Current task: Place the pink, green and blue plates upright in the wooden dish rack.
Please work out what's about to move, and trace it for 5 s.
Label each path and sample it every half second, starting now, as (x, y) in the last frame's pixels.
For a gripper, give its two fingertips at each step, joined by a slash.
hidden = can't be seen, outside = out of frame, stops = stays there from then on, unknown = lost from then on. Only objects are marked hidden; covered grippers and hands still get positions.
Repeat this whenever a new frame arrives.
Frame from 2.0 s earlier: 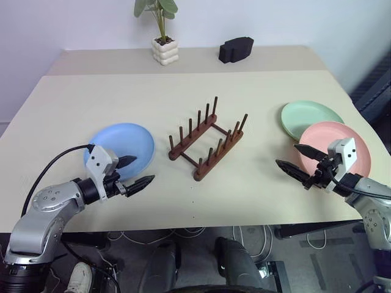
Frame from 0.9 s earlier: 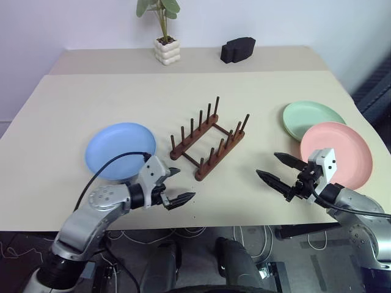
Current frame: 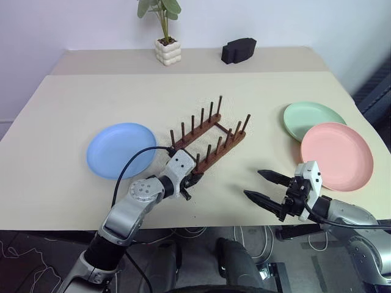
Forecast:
wooden dish rack: (210, 140) (229, 147) (236, 150) (236, 150) (236, 150) (233, 145) (231, 138) stops
pink plate: (335, 155) (340, 158) (340, 158) (340, 158) (340, 158) (340, 158) (340, 158) (340, 158) (340, 158) (341, 159) (348, 140)
left gripper: (188, 160)/(204, 173) (202, 167)/(211, 179) (202, 162)/(207, 175) (192, 156)/(196, 172) (201, 178)/(203, 183) (203, 171)/(205, 173) (200, 161)/(202, 163) (201, 165)/(202, 166) (215, 180)/(217, 182) (229, 183)/(230, 185) (228, 175)/(230, 177)
right gripper: (243, 190)/(257, 171) (241, 198)/(256, 179) (236, 201)/(252, 181) (250, 190)/(256, 183) (262, 184)/(264, 180) (262, 170)/(264, 168) (259, 161)/(261, 159) (263, 162)/(267, 158) (282, 173)/(298, 163) (304, 178)/(322, 169) (315, 158)/(320, 156)

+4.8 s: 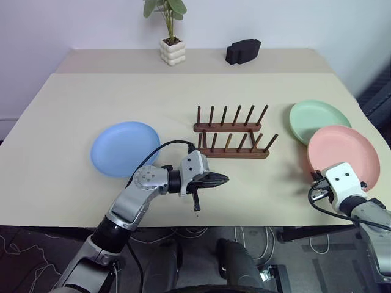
pink plate: (344, 159) (354, 111) (302, 77) (267, 79) (273, 90) (276, 106) (273, 115) (269, 113) stops
green plate: (321, 125) (319, 125) (319, 126) (320, 126) (320, 126) (320, 126) (320, 126) (317, 125) (325, 123) (340, 51) (291, 38)
left gripper: (229, 177)/(230, 179) (228, 171)/(229, 173) (217, 160)/(218, 162) (207, 154)/(208, 156) (204, 153)/(205, 155) (205, 154)/(206, 156) (205, 154)/(206, 156) (208, 158)/(210, 160) (209, 159)/(210, 160) (208, 157)/(210, 159) (204, 157)/(205, 159)
right gripper: (311, 173)/(315, 171) (321, 136)/(327, 133) (289, 101)/(295, 98) (269, 90)/(274, 88) (278, 93)/(282, 91) (285, 93)/(295, 92) (329, 78)/(340, 76) (306, 128)/(319, 119) (304, 141)/(312, 135) (322, 65)/(336, 63) (283, 47)/(296, 46)

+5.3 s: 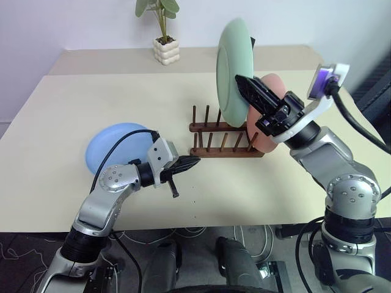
green plate: (235, 73) (238, 90) (238, 101) (237, 110) (236, 112) stops
blue plate: (120, 151) (120, 151) (120, 151) (120, 151) (120, 151) (120, 151) (120, 151) (121, 135) (136, 91) (160, 61) (167, 65)
left gripper: (200, 157)/(201, 159) (199, 158)/(200, 160) (199, 158)/(201, 160) (200, 158)/(201, 160) (200, 158)/(201, 160) (154, 161)/(160, 159) (97, 165)/(109, 157) (92, 138)/(95, 135) (100, 79)/(102, 77) (119, 40)/(121, 38) (126, 42)/(129, 41)
right gripper: (235, 76)/(240, 76) (238, 86)/(243, 86) (238, 89)/(245, 88) (236, 82)/(250, 80) (235, 72)/(249, 67) (208, 100)/(221, 84) (178, 128)/(186, 104) (172, 133)/(180, 108) (171, 126)/(177, 102) (168, 118)/(170, 99) (169, 115)/(167, 112)

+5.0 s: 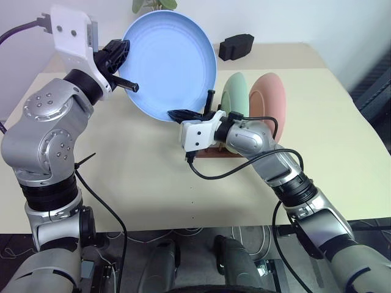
blue plate: (167, 65) (165, 65) (163, 65) (164, 63) (163, 60) (160, 40) (179, 13) (171, 46) (195, 76) (199, 94) (202, 115)
left gripper: (126, 42)/(129, 41) (124, 43)/(127, 42) (122, 43)/(125, 42) (115, 40)/(130, 42) (88, 32)/(116, 34) (18, 29)/(58, 25) (93, 114)/(121, 122) (144, 140)/(163, 157) (147, 139)/(167, 158) (146, 138)/(166, 157) (145, 136)/(165, 155)
right gripper: (169, 115)/(167, 112) (169, 123)/(168, 112) (172, 132)/(172, 114) (173, 124)/(173, 114) (172, 116)/(171, 112) (165, 96)/(165, 91) (168, 49)/(173, 43) (176, 73)/(184, 70) (195, 78)/(200, 77) (196, 83)/(200, 83) (195, 89)/(199, 89)

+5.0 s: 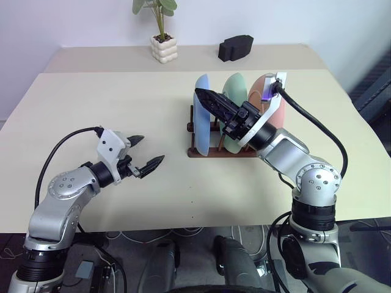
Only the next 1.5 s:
right gripper: (195, 89)/(199, 89) (223, 86)/(234, 78) (257, 81)/(276, 63) (299, 98)/(320, 79)

